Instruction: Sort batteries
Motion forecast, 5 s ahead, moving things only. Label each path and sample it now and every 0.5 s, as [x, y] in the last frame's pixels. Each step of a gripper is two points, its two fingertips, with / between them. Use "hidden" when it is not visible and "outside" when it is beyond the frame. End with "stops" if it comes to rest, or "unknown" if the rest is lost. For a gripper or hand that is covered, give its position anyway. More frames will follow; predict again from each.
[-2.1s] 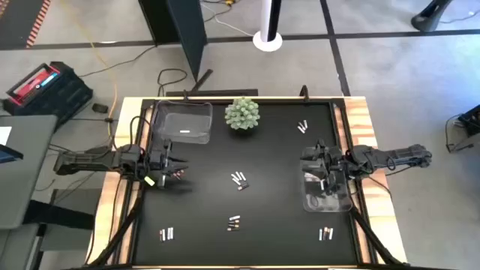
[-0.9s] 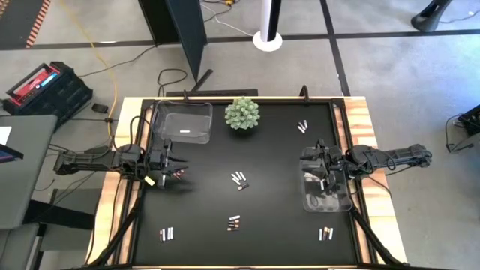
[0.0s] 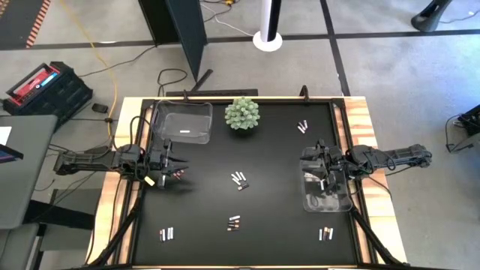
left gripper: [188, 167]/[188, 161] [188, 167]/[188, 161] [188, 160]/[188, 155] [188, 153]/[187, 149] [190, 142]/[189, 137] [192, 130]/[190, 125] [195, 123]/[195, 117] [200, 122]/[206, 117] [203, 122]/[211, 119] [205, 125]/[209, 124] [205, 131]/[208, 131]

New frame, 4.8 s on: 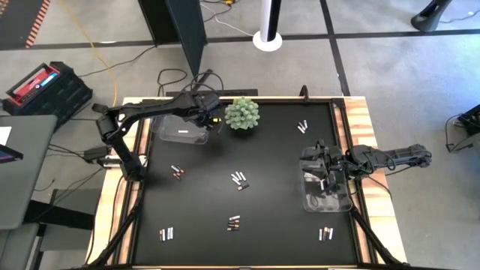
clear plastic container: [181, 122] [189, 127] [198, 132] [205, 136] stops
left gripper: [205, 127]/[208, 126] [206, 139]/[209, 137] [207, 150]/[209, 148] [208, 160]/[210, 158] [206, 161]/[207, 158] [203, 162]/[204, 159] [203, 163]/[204, 160] [203, 164]/[203, 161] [202, 167]/[204, 158] [197, 164]/[200, 153] [187, 166]/[190, 155]

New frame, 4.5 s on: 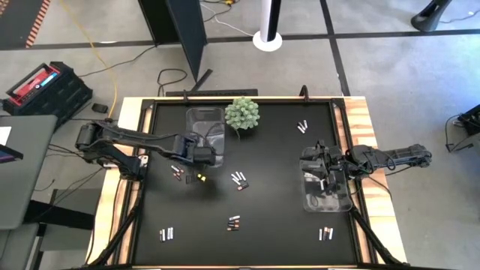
left gripper: [197, 164]/[200, 153] [187, 166]/[190, 155] [177, 168]/[179, 156] [171, 170]/[172, 158] [170, 172]/[172, 159] [169, 173]/[172, 160] [169, 175]/[173, 162] [170, 176]/[175, 164] [172, 178]/[178, 167] [174, 179]/[181, 169] [174, 179]/[181, 170]

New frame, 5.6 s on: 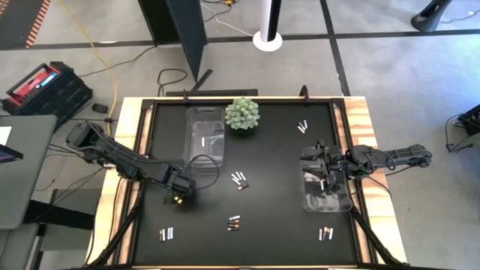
left gripper: [176, 178]/[180, 173] [177, 176]/[180, 173] [179, 176]/[182, 172] [183, 177]/[186, 173] [187, 165]/[190, 162] [192, 135]/[195, 133] [197, 114]/[200, 111] [202, 128]/[206, 126] [205, 135]/[208, 133] [205, 139]/[211, 133] [199, 135]/[206, 128]

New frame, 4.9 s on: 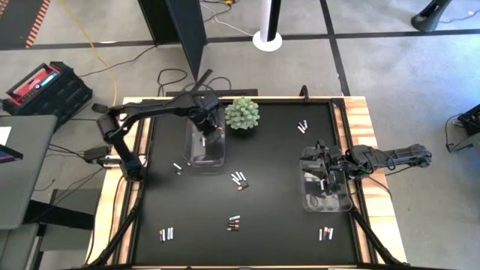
left gripper: [204, 135]/[211, 128] [180, 133]/[187, 127] [165, 147]/[172, 140] [167, 153]/[173, 146] [169, 163]/[174, 156] [167, 166]/[172, 159] [167, 171]/[171, 163] [170, 172]/[174, 164] stops

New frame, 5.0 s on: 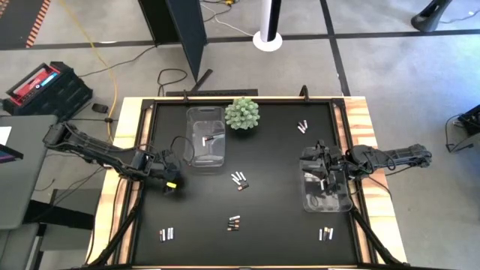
left gripper: [169, 175]/[174, 167] [169, 172]/[174, 164] [171, 173]/[175, 166] [173, 173]/[177, 167] [174, 174]/[178, 169] [174, 172]/[177, 168] [175, 162]/[178, 158] [187, 140]/[191, 137] [199, 125]/[203, 123] [205, 136]/[209, 134] [205, 140]/[209, 137]

